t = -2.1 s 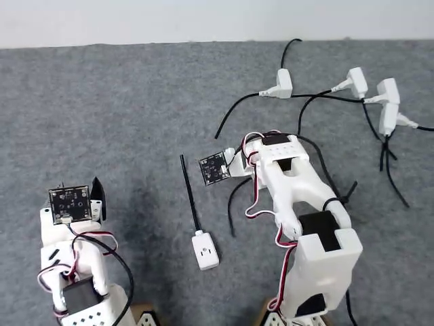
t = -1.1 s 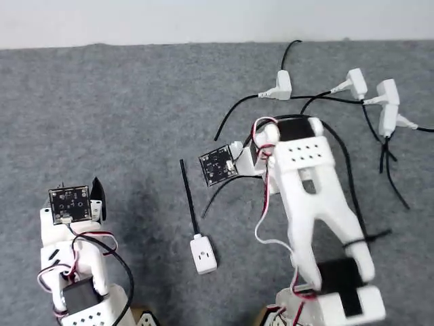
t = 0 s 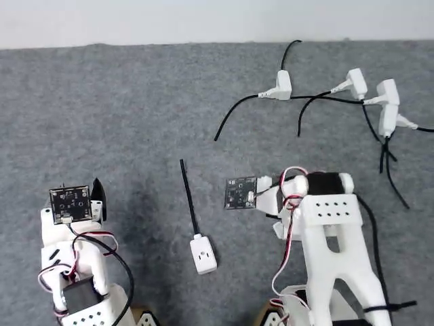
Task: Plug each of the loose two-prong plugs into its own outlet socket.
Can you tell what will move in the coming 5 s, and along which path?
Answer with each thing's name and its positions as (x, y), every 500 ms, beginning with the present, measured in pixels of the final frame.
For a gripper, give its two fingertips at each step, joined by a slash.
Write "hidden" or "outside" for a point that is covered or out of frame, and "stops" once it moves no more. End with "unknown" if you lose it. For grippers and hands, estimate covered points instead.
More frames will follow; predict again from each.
right gripper: (292, 228)/(292, 214) (292, 233)/(291, 220) (292, 238)/(291, 225) (290, 240)/(290, 227) (291, 240)/(291, 226) (295, 239)/(296, 226) (297, 240)/(299, 227) (298, 243)/(300, 229) (296, 248)/(299, 235) (296, 250)/(298, 237) (295, 235)/(298, 221)

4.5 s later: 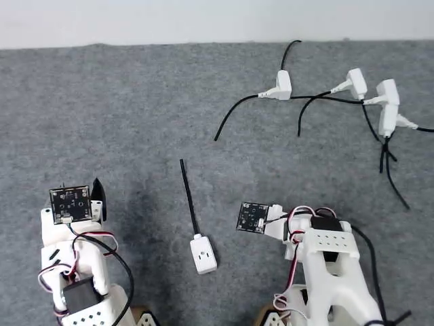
left gripper: (63, 183)/(96, 178) (71, 180)/(104, 177) (79, 178)/(112, 177) (101, 181)/(134, 188) (131, 187)/(165, 208) (162, 193)/(197, 228) (169, 190)/(199, 221) (173, 188)/(203, 214) (177, 185)/(207, 209) (181, 181)/(211, 204) (175, 180)/(207, 199)
right gripper: (296, 250)/(298, 237) (295, 235)/(298, 221) (295, 220)/(298, 206) (279, 215)/(282, 202) (252, 218)/(256, 205) (224, 221)/(231, 208) (221, 224)/(227, 210) (218, 229)/(222, 214) (217, 230)/(222, 215) (218, 230)/(224, 215) (215, 233)/(218, 219)

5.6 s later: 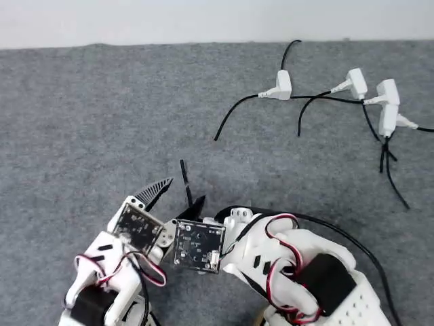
left gripper: (173, 177)/(205, 195) (181, 182)/(211, 200) (189, 186)/(217, 205) (150, 171)/(183, 177) (102, 159)/(136, 158) (54, 161)/(90, 153) (35, 163)/(71, 152) stops
right gripper: (212, 233)/(215, 219) (211, 234)/(214, 220) (210, 235)/(214, 221) (210, 234)/(213, 220) (206, 242)/(207, 228) (206, 249)/(202, 236) (204, 255)/(198, 243) (203, 258)/(196, 246) (206, 256)/(200, 244) (207, 257)/(201, 245) (207, 260)/(202, 247)

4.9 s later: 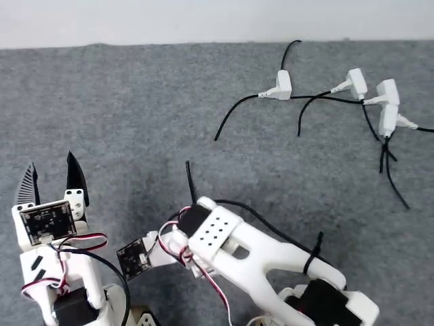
white outlet socket with black cord: (204, 253) (202, 253) (208, 238) (217, 210) (219, 201) stops
left gripper: (33, 162)/(69, 151) (33, 162)/(69, 151) (32, 161)/(69, 151) (29, 160)/(67, 149) (31, 161)/(70, 149) (69, 172)/(105, 166) (117, 192)/(148, 196) (129, 212)/(155, 214) (106, 226)/(130, 227) (87, 230)/(111, 228) (87, 230)/(111, 228)
right gripper: (207, 259)/(202, 246) (207, 264)/(201, 251) (212, 249)/(208, 235) (225, 216)/(227, 196) (254, 192)/(272, 157) (285, 191)/(318, 152) (289, 215)/(321, 190) (298, 223)/(331, 215) (309, 236)/(338, 232) (333, 243)/(362, 237) (323, 239)/(352, 230)

